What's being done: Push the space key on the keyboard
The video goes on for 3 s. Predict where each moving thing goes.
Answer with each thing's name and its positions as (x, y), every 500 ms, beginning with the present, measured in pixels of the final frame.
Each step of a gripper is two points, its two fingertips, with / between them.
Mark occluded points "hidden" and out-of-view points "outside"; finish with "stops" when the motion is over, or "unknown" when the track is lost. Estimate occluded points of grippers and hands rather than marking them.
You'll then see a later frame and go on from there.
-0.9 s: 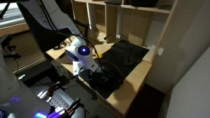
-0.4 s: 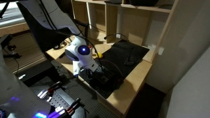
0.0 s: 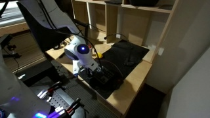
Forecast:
gripper: (89, 76)/(88, 67) (89, 69)/(87, 60) (88, 79)/(87, 71) (90, 78)/(88, 69) (90, 78)/(89, 69) (91, 79)/(90, 70) (88, 81)/(86, 73)

